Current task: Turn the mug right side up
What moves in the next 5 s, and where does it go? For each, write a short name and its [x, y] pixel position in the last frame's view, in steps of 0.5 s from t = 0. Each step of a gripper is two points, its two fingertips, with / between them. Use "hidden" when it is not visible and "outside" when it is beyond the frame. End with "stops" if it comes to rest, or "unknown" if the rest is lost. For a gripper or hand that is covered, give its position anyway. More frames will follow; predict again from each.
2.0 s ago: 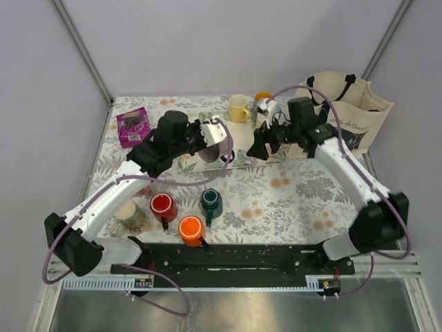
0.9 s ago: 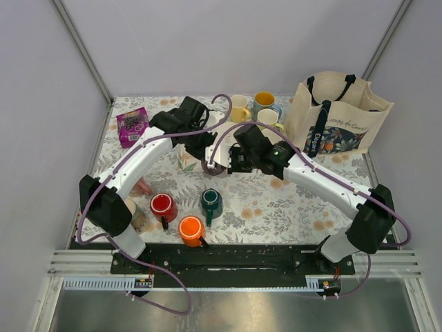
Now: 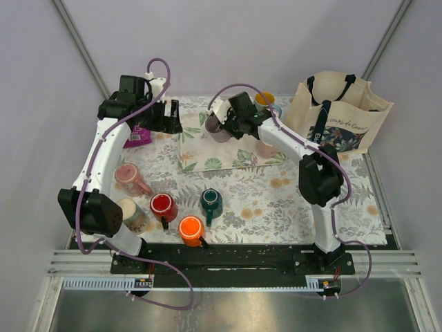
mauve mug: [218, 129] [227, 125] [231, 125] [233, 125] [235, 125] [240, 127] stops
robot's left gripper: [161, 126]/[181, 130] [162, 128]/[182, 131] [164, 130]/[183, 134] [165, 130]/[185, 134] [166, 130]/[186, 134] [166, 130]/[186, 135] [164, 129]/[186, 137] [170, 135]/[187, 156] [187, 155]/[197, 179] [201, 185]/[197, 209] [217, 187]/[207, 208]
robot's right gripper: [230, 133]/[232, 130] [237, 129]/[239, 127] [241, 130]/[243, 128] [243, 130]/[245, 128] [246, 131]/[247, 129] [250, 134]/[254, 129] [243, 133]/[257, 118] [263, 153]/[278, 135] [258, 158]/[273, 142] [273, 178]/[286, 158] [272, 185]/[283, 165]

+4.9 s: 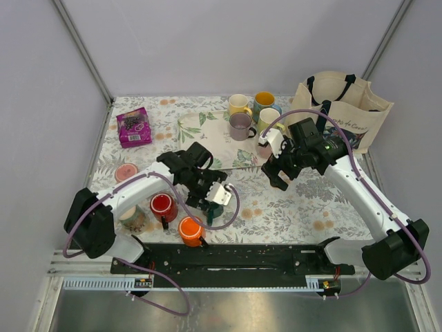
dark green mug: [213, 205] [222, 200] [232, 194] [232, 193] [231, 192] [231, 192] [231, 192] [233, 188] [241, 177] [237, 167] [235, 161]
robot's left gripper: [217, 186]/[206, 207] [225, 183]/[223, 199] [224, 174]/[236, 188] [198, 124]/[220, 138] [177, 125]/[201, 138] [181, 136]/[203, 148] [183, 139]/[204, 151] [182, 140]/[202, 152] [182, 149]/[195, 172] [198, 150]/[204, 171] [213, 158]/[215, 174]
robot's right gripper: [272, 184]/[284, 165] [271, 185]/[285, 166] [268, 196]/[279, 177] [258, 199]/[268, 181] [238, 199]/[247, 184] [238, 199]/[246, 186] [240, 203]/[244, 195] [243, 202]/[244, 199] [252, 189]/[253, 186] [249, 184]/[249, 182] [243, 177]/[243, 176]

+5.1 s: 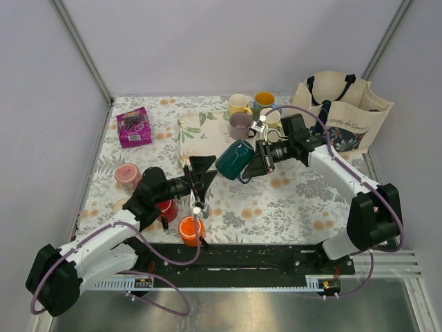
dark green mug: [235, 160] [234, 159] [228, 164] [215, 173] [215, 188] [220, 189] [223, 188] [228, 178] [231, 152] [233, 147] [236, 149]
robot's left gripper: [216, 158]/[217, 172] [223, 155]/[224, 159] [219, 162]/[219, 162] [208, 162]/[208, 162] [206, 179]/[207, 180] [213, 179]/[213, 179] [213, 175]/[217, 179] [192, 162]/[203, 170] [186, 162]/[197, 171] stops
robot's right gripper: [242, 176]/[242, 176] [241, 175]/[241, 173] [242, 175]/[247, 169] [266, 168]/[276, 152] [249, 189]/[249, 171] [237, 190]/[234, 174] [235, 188]/[235, 184] [242, 181]/[243, 178] [242, 154]/[243, 151] [244, 152]/[246, 149] [242, 153]/[248, 143]

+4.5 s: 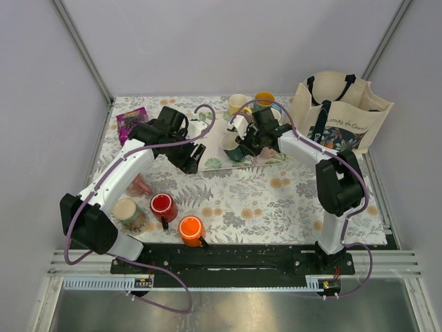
orange mug: [192, 231] [192, 231] [192, 231] [192, 231] [193, 231] [202, 228] [208, 224] [216, 226] [220, 226] [222, 226] [227, 213]
robot's left gripper: [185, 162]/[196, 171] [185, 162]/[197, 171] [186, 165]/[198, 174] [184, 169]/[191, 189] [185, 213]/[175, 235] [198, 209]/[185, 229] [203, 198]/[195, 218] [214, 208]/[200, 226] [226, 213]/[209, 226] [213, 204]/[200, 222] [224, 220]/[209, 232]
robot's right gripper: [244, 152]/[246, 149] [242, 153]/[249, 143] [248, 152]/[255, 141] [258, 180]/[265, 168] [259, 184]/[266, 172] [258, 186]/[265, 174] [256, 185]/[263, 172] [256, 187]/[263, 174] [257, 189]/[264, 176] [257, 190]/[264, 178] [257, 193]/[264, 180]

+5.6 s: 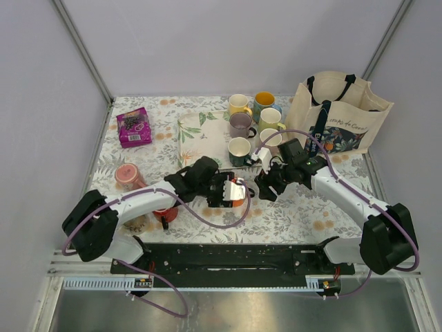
orange mug: [235, 192] [231, 190] [228, 190] [227, 190] [227, 190] [229, 191] [224, 182] [208, 155] [208, 159] [208, 164] [211, 167]
robot's left gripper: [229, 184]/[228, 201] [214, 158]/[221, 180] [199, 154]/[210, 175] [194, 150]/[206, 170] [188, 146]/[201, 165] [189, 147]/[201, 166] [186, 146]/[195, 167] [187, 150]/[192, 170] [203, 140]/[204, 142] [200, 150]/[201, 152] [204, 159]/[205, 161]
robot's right gripper: [260, 197]/[267, 184] [254, 191]/[256, 180] [242, 201]/[242, 194] [243, 194]/[243, 192] [242, 194]/[241, 182] [240, 191]/[240, 188] [240, 190]/[240, 187] [223, 160]/[223, 158] [223, 162]/[223, 161] [236, 168]/[240, 155] [232, 176]/[234, 157]

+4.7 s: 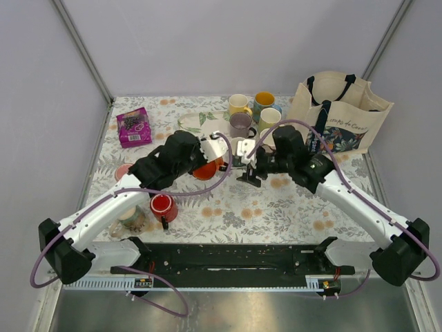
orange mug: [208, 166] [212, 167] [210, 164] [205, 145] [192, 111] [195, 115] [198, 120] [200, 123] [202, 127] stops
robot's left gripper: [200, 152]/[201, 154] [208, 157]/[210, 159] [198, 147]/[211, 158] [163, 128]/[185, 137] [165, 133]/[186, 137] [163, 130]/[184, 134] [163, 132]/[184, 134] [163, 133]/[183, 136] [165, 136]/[185, 140] stops
robot's right gripper: [237, 178]/[239, 158] [231, 172]/[233, 154] [231, 170]/[231, 167] [221, 151]/[222, 148] [203, 117]/[204, 115] [205, 122]/[207, 121] [209, 130]/[211, 128] [210, 135]/[212, 133] [206, 138]/[217, 129] [195, 127]/[203, 116] [195, 138]/[201, 127]

